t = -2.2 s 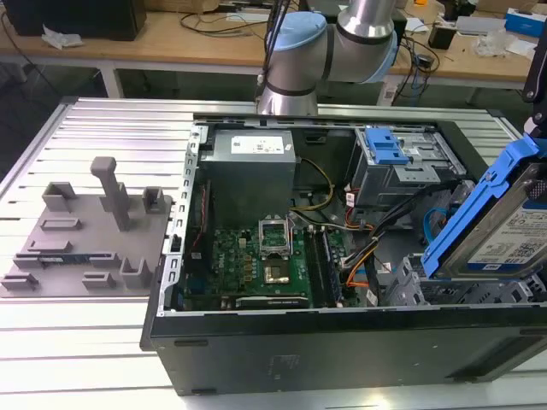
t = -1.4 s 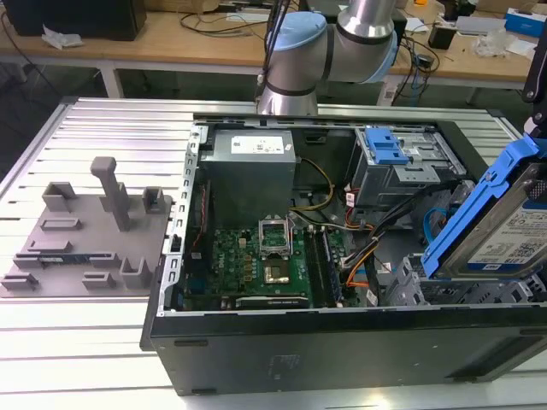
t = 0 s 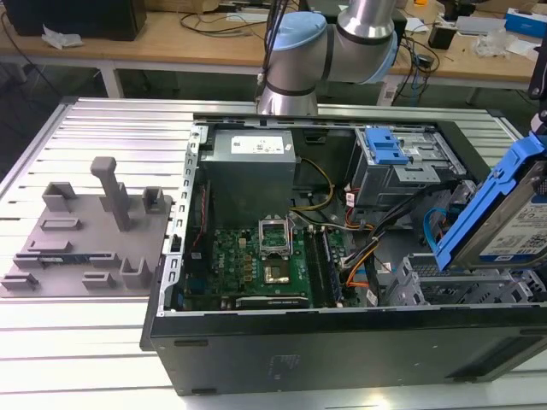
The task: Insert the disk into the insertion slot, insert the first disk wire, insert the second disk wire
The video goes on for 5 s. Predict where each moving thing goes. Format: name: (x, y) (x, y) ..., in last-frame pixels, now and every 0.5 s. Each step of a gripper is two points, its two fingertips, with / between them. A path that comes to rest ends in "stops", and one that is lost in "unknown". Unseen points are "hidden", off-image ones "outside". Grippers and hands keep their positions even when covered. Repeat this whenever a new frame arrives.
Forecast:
hard disk in blue caddy: (537, 208) (534, 208) (532, 208) (531, 209) (526, 206) (521, 202) (517, 199) (514, 197) (511, 196) stops
gripper: (530, 165)/outside (526, 165)/(545, 190) (524, 166)/(543, 191) (522, 167)/(540, 192) (519, 166)/(537, 191) (513, 161)/(530, 185) (505, 158)/(521, 182) (500, 156)/(516, 179) stops

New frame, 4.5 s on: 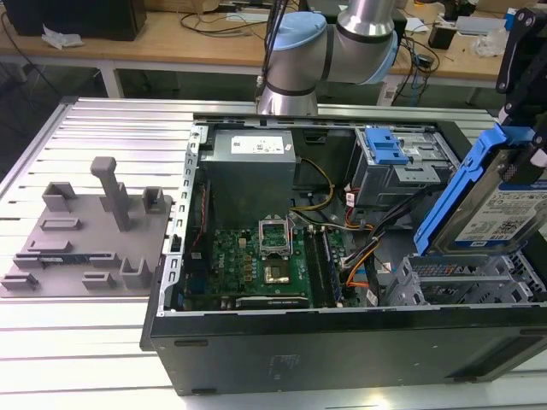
hard disk in blue caddy: (509, 195) (509, 195) (510, 197) (510, 198) (510, 200) (509, 202) (508, 203) (507, 205) (506, 207) (506, 209) (504, 211)
gripper: (498, 155)/(515, 178) (499, 156)/(516, 179) (501, 157)/(517, 180) (501, 158)/(518, 181) (501, 161)/(517, 183) (500, 162)/(516, 185) (499, 164)/(515, 187) (498, 166)/(514, 188) (498, 168)/(514, 191) (498, 170)/(514, 193) (497, 172)/(513, 195)

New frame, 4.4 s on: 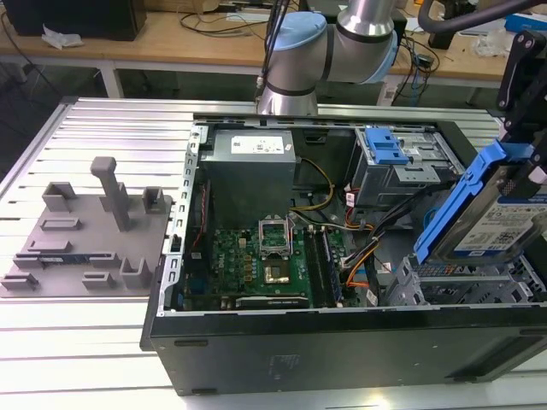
hard disk in blue caddy: (506, 208) (505, 211) (503, 213) (502, 215) (500, 218) (498, 222) (495, 226) (492, 230) (488, 236) (478, 249) (469, 261)
gripper: (498, 169)/(514, 192) (497, 172)/(513, 195) (496, 174)/(511, 197) (495, 177)/(510, 200) (493, 180)/(508, 203) (491, 184)/(505, 207) (488, 187)/(503, 210) (485, 192)/(499, 215) (480, 199)/(494, 222) (476, 207)/(489, 230) (471, 208)/(487, 237)

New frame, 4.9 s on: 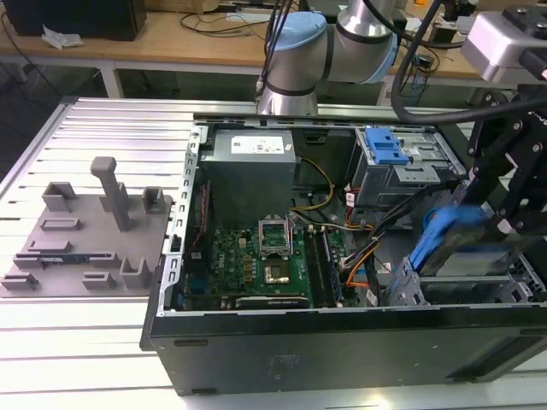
hard disk in blue caddy: (471, 259) (462, 270) (453, 281) (444, 292) (438, 299) stops
gripper: (473, 211)/(486, 234) (469, 202)/(491, 241) (469, 202)/(491, 241) (469, 202)/(491, 241) (469, 202)/(491, 241) (466, 198)/(488, 235) (468, 202)/(494, 234) (471, 202)/(496, 233) (465, 198)/(487, 228) (455, 181)/(475, 206) (460, 185)/(483, 209)

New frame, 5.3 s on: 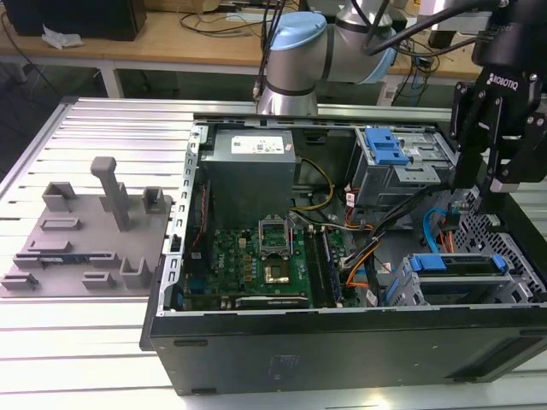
gripper: (464, 188)/(487, 211) (468, 190)/(491, 212) (470, 189)/(491, 211) (463, 179)/(483, 197) (462, 175)/(483, 190) (463, 171)/(483, 183) (465, 177)/(474, 181) (462, 182)/(470, 187) (459, 185)/(470, 191) stops

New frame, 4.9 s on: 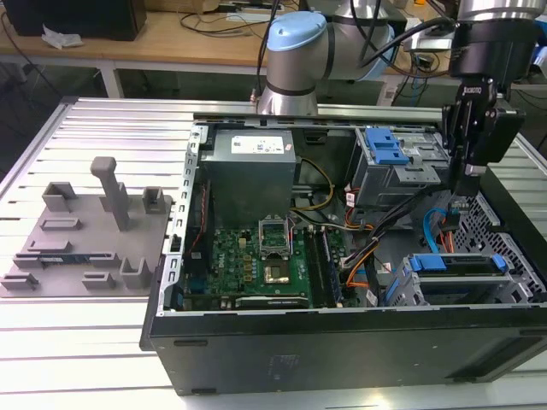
gripper: (458, 188)/(468, 194) (459, 191)/(469, 197) (457, 194)/(468, 201) (457, 199)/(468, 206) (458, 203)/(468, 210) (460, 205)/(468, 210) (462, 207)/(465, 209) (463, 210)/(466, 212) (465, 210)/(468, 213) (464, 206)/(467, 208) (465, 203)/(467, 206)

